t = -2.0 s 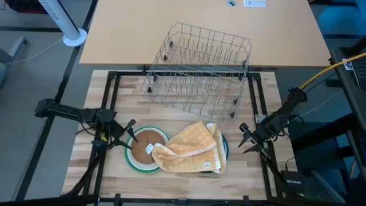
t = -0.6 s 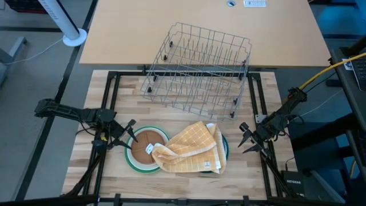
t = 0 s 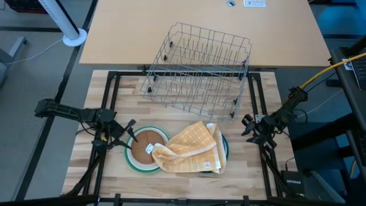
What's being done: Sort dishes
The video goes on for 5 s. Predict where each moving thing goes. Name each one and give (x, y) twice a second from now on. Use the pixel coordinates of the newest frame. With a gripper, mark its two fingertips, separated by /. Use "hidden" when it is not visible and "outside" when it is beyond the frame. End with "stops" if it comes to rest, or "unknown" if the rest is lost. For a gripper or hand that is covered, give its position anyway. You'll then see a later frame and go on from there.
yellow checkered towel: (193, 150) (193, 150) (193, 150) (193, 150) (191, 150) (190, 149) (188, 150) (185, 151) (198, 158) (210, 165) (235, 163)
robot's right gripper: (246, 141)/(241, 135) (229, 144)/(227, 136) (199, 151)/(198, 145) (187, 157)/(187, 151) (189, 160)/(188, 154) (188, 156)/(187, 150) (187, 152)/(187, 152) (180, 149)/(180, 149) (191, 137)/(191, 137) (214, 148)/(214, 148) (240, 154)/(240, 154)

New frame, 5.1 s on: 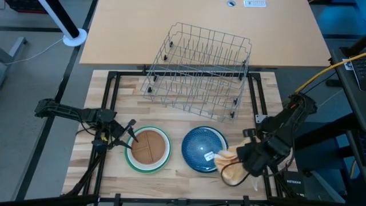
yellow checkered towel: (240, 162) (247, 143) (247, 144) (248, 146) (249, 148) (250, 148) stops
robot's left gripper: (138, 143)/(132, 149) (138, 143)/(132, 149) (138, 143)/(132, 149) (138, 143)/(132, 149) (138, 143)/(132, 149) (138, 143)/(132, 149) (139, 142)/(133, 148) (140, 138)/(136, 145) (128, 130)/(121, 137) (140, 135)/(135, 141) (135, 148)/(130, 154)
robot's right gripper: (245, 152)/(245, 152) (259, 137)/(259, 137) (258, 144)/(258, 144) (261, 148)/(262, 142) (259, 152)/(261, 146) (233, 153)/(234, 146) (217, 161)/(218, 153) (212, 157)/(213, 149) (200, 136)/(203, 130) (183, 137)/(186, 131) (180, 139)/(183, 133)

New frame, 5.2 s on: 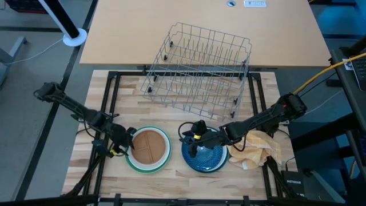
brown divided plate: (148, 147) (149, 146) (143, 137) (144, 137) (145, 138) (147, 139) (148, 139) (149, 140) (150, 139) (154, 137) (157, 135)
white plate: (149, 149) (149, 149) (144, 140) stops
green plate: (148, 150) (148, 150) (145, 141) stops
robot's left gripper: (134, 149)/(129, 155) (136, 149)/(132, 154) (134, 152)/(134, 152) (137, 154)/(137, 154) (138, 155)/(138, 155) (142, 153)/(142, 153) stops
robot's right gripper: (179, 139)/(182, 133) (179, 139)/(182, 133) (179, 139)/(182, 133) (179, 139)/(182, 133) (175, 142)/(177, 135) (167, 146)/(169, 139) (158, 151)/(158, 143) (156, 153)/(156, 146) (157, 152)/(157, 145) (157, 151)/(157, 149) (156, 151)/(156, 150)

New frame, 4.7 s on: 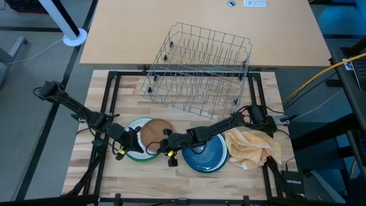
brown divided plate: (157, 135) (157, 135) (156, 134) (155, 136) (153, 133) (154, 132) (156, 124) (154, 101) (165, 83) (173, 75) (175, 75)
pink plate: (158, 135) (165, 133) (165, 132) (162, 133) (152, 130) (150, 130) stops
robot's left gripper: (143, 153)/(143, 153) (146, 150)/(144, 153) (146, 144)/(144, 149) (146, 144)/(144, 147) (145, 147)/(145, 147) (146, 147)/(146, 147) (148, 142)/(148, 143) (150, 115)/(150, 115) (161, 88)/(161, 88) (172, 76)/(172, 76) (174, 73)/(174, 73)
robot's right gripper: (157, 151)/(157, 151) (156, 151)/(156, 150) (155, 151)/(155, 150) (152, 150)/(152, 150) (149, 148)/(149, 147) (145, 149)/(145, 148) (138, 125)/(138, 119) (157, 85)/(160, 79) (182, 58)/(185, 52) (191, 55)/(194, 51) (194, 64)/(196, 60)

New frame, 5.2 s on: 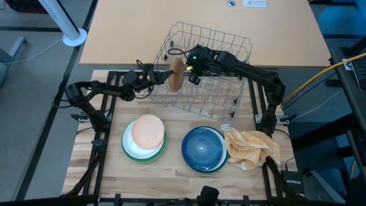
pink plate: (149, 132) (149, 132) (149, 132) (149, 132) (149, 132) (149, 132) (149, 132) (149, 132) (149, 131) (152, 131) (160, 127)
robot's left gripper: (173, 72)/(173, 72) (173, 73)/(173, 72) (169, 67)/(170, 67) (166, 63)/(165, 65) (156, 115)/(151, 118) (154, 141)/(151, 145) (148, 143)/(146, 147) (144, 145)/(143, 150) (147, 144)/(146, 148) (148, 147)/(148, 147) (152, 145)/(152, 145)
robot's right gripper: (194, 68)/(196, 64) (192, 72)/(194, 68) (189, 76)/(191, 72) (189, 76)/(191, 72) (186, 82)/(187, 78) (182, 105)/(182, 100) (181, 118)/(181, 113) (181, 122)/(181, 117) (181, 122)/(181, 117) (181, 121)/(181, 116) (184, 103)/(184, 97)

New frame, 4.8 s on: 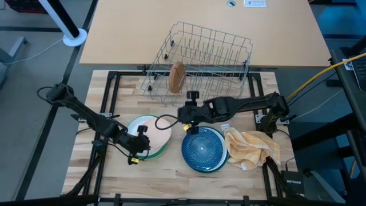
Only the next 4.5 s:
pink plate: (155, 133) (167, 118) (180, 103) (186, 86) (185, 77) (188, 76) (189, 79) stops
robot's left gripper: (151, 148)/(151, 148) (156, 129)/(156, 129) (168, 107)/(168, 107) (183, 88)/(183, 88) (182, 76)/(182, 76) (184, 75)/(184, 75) (188, 79)/(188, 79) (188, 76)/(188, 76) stops
robot's right gripper: (182, 113)/(182, 108) (189, 83)/(191, 78) (206, 48)/(209, 43) (211, 46)/(214, 42) (209, 51)/(213, 47) (207, 51)/(210, 48) (206, 50)/(209, 46) (205, 58)/(207, 54) (194, 68)/(195, 64) (192, 68)/(193, 64)

